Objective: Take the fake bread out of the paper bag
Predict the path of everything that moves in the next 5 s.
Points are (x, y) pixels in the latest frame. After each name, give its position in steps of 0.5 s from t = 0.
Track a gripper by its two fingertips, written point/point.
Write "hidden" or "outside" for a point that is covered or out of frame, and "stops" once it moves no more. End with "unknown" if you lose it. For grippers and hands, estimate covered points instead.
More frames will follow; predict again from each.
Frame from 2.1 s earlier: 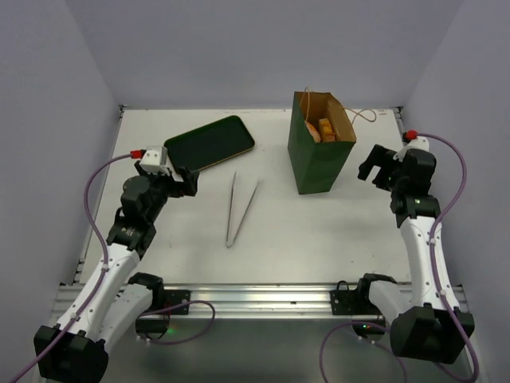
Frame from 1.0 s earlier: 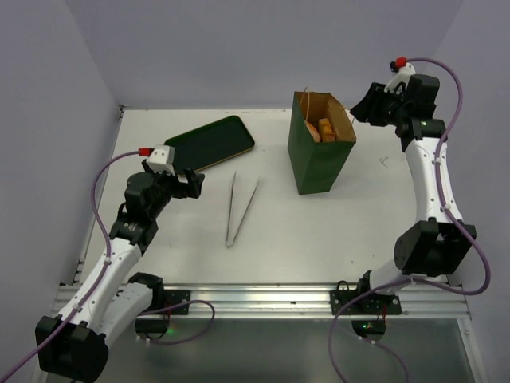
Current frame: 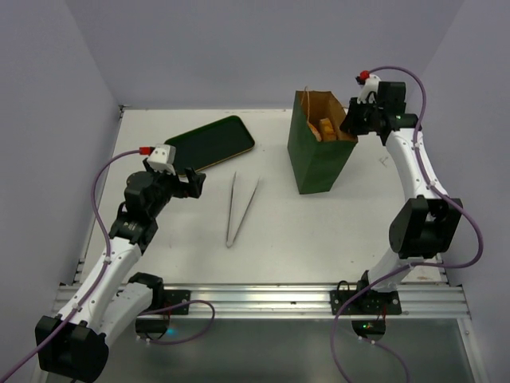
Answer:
green paper bag: (321, 142) (340, 133) (332, 168) (338, 173) stops
metal tongs: (239, 210) (239, 210) (239, 210) (239, 210) (239, 210) (238, 210) (237, 211) (253, 211) (265, 226) (279, 223) (287, 210)
bread slice: (327, 130) (346, 126) (333, 164) (326, 179) (325, 183) (325, 184) (326, 184) stops
oval bread roll: (312, 132) (326, 128) (326, 164) (324, 173) stops
long orange bread: hidden (340, 144) (347, 178) (346, 190) stops
robot's left gripper: (178, 169)/(204, 174) (195, 174)/(218, 183) (212, 185)/(233, 195) (220, 208)/(243, 219) (222, 216)/(246, 226) (230, 210)/(248, 216) (237, 214)/(237, 214) (253, 217)/(254, 217) (264, 231)/(268, 234) (278, 224)/(284, 227) (284, 212)/(291, 214)
robot's right gripper: (342, 127)/(343, 127) (357, 116)/(358, 116) (342, 157)/(342, 157) (338, 172)/(338, 172) (335, 173)/(336, 173) (336, 174)/(336, 173) (337, 173)/(337, 173) stops

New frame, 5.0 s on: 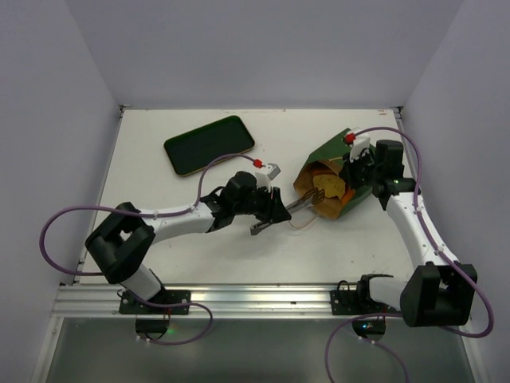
metal tongs: (288, 211) (283, 201) (282, 200) (283, 198) (283, 198) (280, 199) (269, 203) (254, 199) (227, 162) (216, 154) (213, 151)
bread slice: (329, 186) (329, 186) (329, 186) (329, 186) (329, 186) (328, 185) (320, 185) (304, 176) (262, 127) (237, 129) (232, 127)
robot's left gripper: (284, 214)/(290, 217) (278, 203)/(285, 205) (277, 203)/(285, 205) (280, 201)/(287, 203) (284, 202)/(286, 203) (283, 202)/(283, 202) (270, 212)/(271, 212) (256, 207)/(256, 207) (230, 164)/(230, 164) (219, 155)/(219, 154) (216, 154)/(216, 153)

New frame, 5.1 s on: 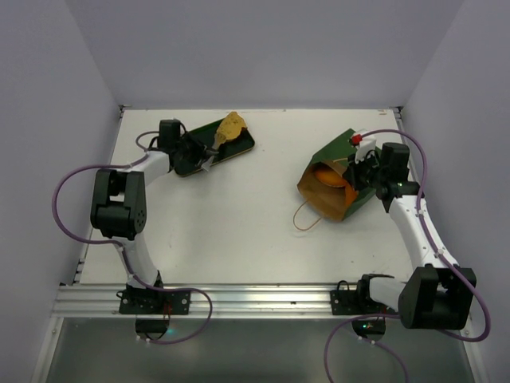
metal tongs: (213, 151) (212, 151) (211, 150) (209, 148) (229, 177) (265, 226) (298, 230) (312, 218) (313, 211) (314, 205) (313, 202)
robot's left gripper: (216, 153)/(216, 153) (215, 155)/(217, 151) (214, 155)/(217, 150) (210, 148)/(213, 142) (232, 177)/(235, 175) (266, 238)/(269, 238) (305, 230)/(308, 228) (312, 224)/(315, 218) (313, 220)/(316, 211) (314, 212)/(316, 203) (314, 209)/(316, 200)

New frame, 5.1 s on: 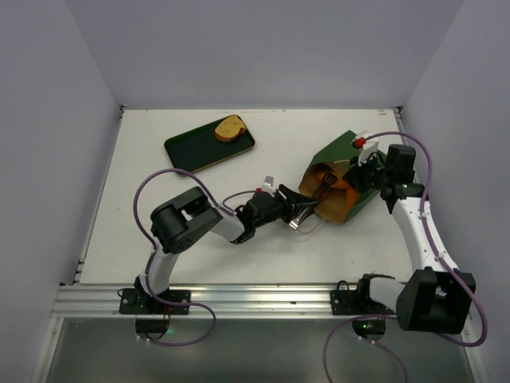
metal tongs: (313, 202) (313, 203) (312, 202) (312, 202) (308, 205) (302, 212) (296, 218) (277, 212) (253, 195) (228, 171) (226, 166)
oval bread roll: (332, 180) (332, 180) (332, 180) (332, 180) (331, 182) (329, 187) (327, 193) (310, 182) (279, 164) (240, 145) (232, 144)
robot's left gripper: (314, 209)/(316, 200) (314, 211)/(317, 201) (313, 211)/(316, 201) (312, 208)/(314, 201) (311, 209)/(313, 203) (304, 215)/(307, 209) (299, 221)/(302, 217) (284, 229)/(287, 226) (243, 191)/(246, 187) (228, 175)/(229, 169) (229, 170)/(229, 164)

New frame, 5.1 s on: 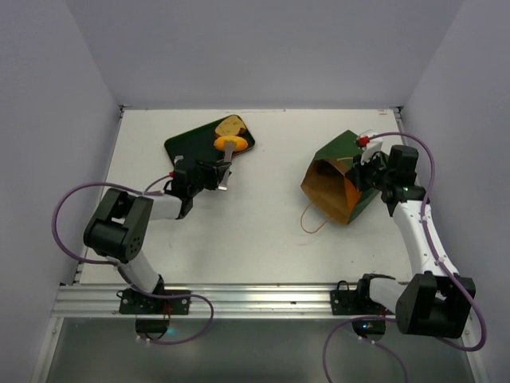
metal tongs: (226, 165) (229, 163) (229, 162) (229, 161) (229, 161) (230, 162) (233, 168) (247, 197) (254, 235) (278, 248) (299, 233)
robot's left gripper: (229, 170)/(230, 164) (232, 168)/(232, 162) (233, 169)/(233, 159) (234, 169)/(234, 158) (233, 165)/(233, 155) (233, 168)/(234, 159) (235, 173)/(236, 167) (247, 200)/(250, 199) (248, 243)/(251, 245) (275, 254)/(279, 255) (301, 233)/(306, 233)
robot's right gripper: (347, 174)/(347, 174) (346, 175)/(347, 174) (346, 175)/(347, 174) (346, 175)/(347, 174) (346, 175)/(347, 174) (346, 175)/(347, 174) (347, 175)/(347, 175) (343, 180)/(344, 179) (340, 184)/(340, 184) stops

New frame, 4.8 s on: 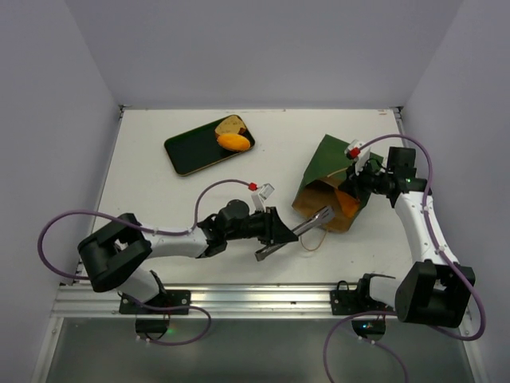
metal tongs: (295, 234) (305, 231) (312, 226) (316, 222) (316, 219) (316, 215) (320, 213) (320, 211) (317, 213) (311, 218) (306, 222)
robot's left gripper: (293, 237)/(298, 238) (302, 236)/(309, 235) (310, 233)/(317, 230) (311, 227)/(318, 223) (311, 225)/(317, 221) (312, 222)/(319, 217) (315, 220)/(323, 214) (317, 218)/(322, 214) (313, 218)/(318, 214) (306, 225)/(311, 222) (300, 229)/(305, 228)
robot's right gripper: (339, 187)/(339, 186) (339, 185)/(340, 185) (339, 186)/(339, 186) (338, 186)/(339, 186) (338, 186)/(338, 186) (338, 186)/(338, 186) (338, 186)/(338, 186) (338, 186)/(338, 185) (340, 183)/(340, 183) (343, 179)/(343, 179) (347, 176)/(347, 176)

